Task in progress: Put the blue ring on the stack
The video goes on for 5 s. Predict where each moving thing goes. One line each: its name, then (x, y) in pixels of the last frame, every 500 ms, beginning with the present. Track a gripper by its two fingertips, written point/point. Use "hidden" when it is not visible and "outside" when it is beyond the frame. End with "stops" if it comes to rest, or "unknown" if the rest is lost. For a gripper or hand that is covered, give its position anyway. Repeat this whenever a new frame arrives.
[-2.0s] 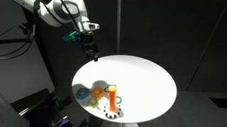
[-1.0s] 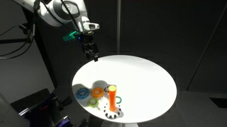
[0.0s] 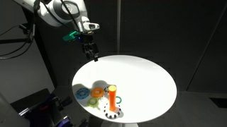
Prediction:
gripper: (96, 62)/(90, 60) (96, 62)/(89, 61) (93, 68)/(87, 66) (90, 76)/(83, 72) (87, 81)/(80, 77) (88, 82)/(80, 77) (90, 87)/(82, 82) (89, 93)/(81, 87) (89, 96)/(82, 90) (90, 99)/(83, 92) (90, 101)/(84, 95)

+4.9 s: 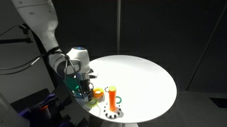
blue ring: (81, 94) (83, 96) (84, 95) (85, 94) (85, 94) (85, 94) (84, 94) (84, 95) (85, 95) (85, 95) (86, 93)
gripper: (90, 101)/(83, 94) (89, 100)/(86, 97) (90, 98)/(87, 96) (90, 93)/(90, 93) (91, 91)/(89, 90) (93, 93)/(86, 88) (92, 97)/(84, 91) (92, 97)/(84, 93) (94, 97)/(85, 93) (92, 97)/(88, 96) (92, 96)/(89, 95)

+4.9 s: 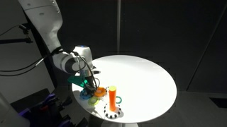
blue ring: (86, 94) (88, 88) (90, 82) (97, 77) (103, 75) (108, 77) (110, 82) (109, 86) (110, 88) stops
gripper: (92, 97)/(89, 95) (94, 92)/(90, 90) (96, 84)/(93, 83) (103, 79)/(100, 78) (110, 78)/(107, 76) (115, 81)/(112, 79) (118, 87)/(114, 84) (116, 93)/(113, 90) stops

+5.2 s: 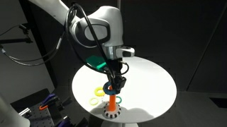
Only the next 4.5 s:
blue ring: (111, 88) (111, 88) (112, 90) (112, 97) (112, 105) (113, 106) stops
gripper: (118, 94)/(114, 91) (121, 95)/(112, 87) (121, 96)/(111, 87) (122, 95)/(112, 86) (124, 92)/(115, 84) (125, 91)/(115, 83) (118, 89)/(109, 81) (111, 82)/(102, 76) (98, 80)/(89, 75) (89, 77)/(80, 72)

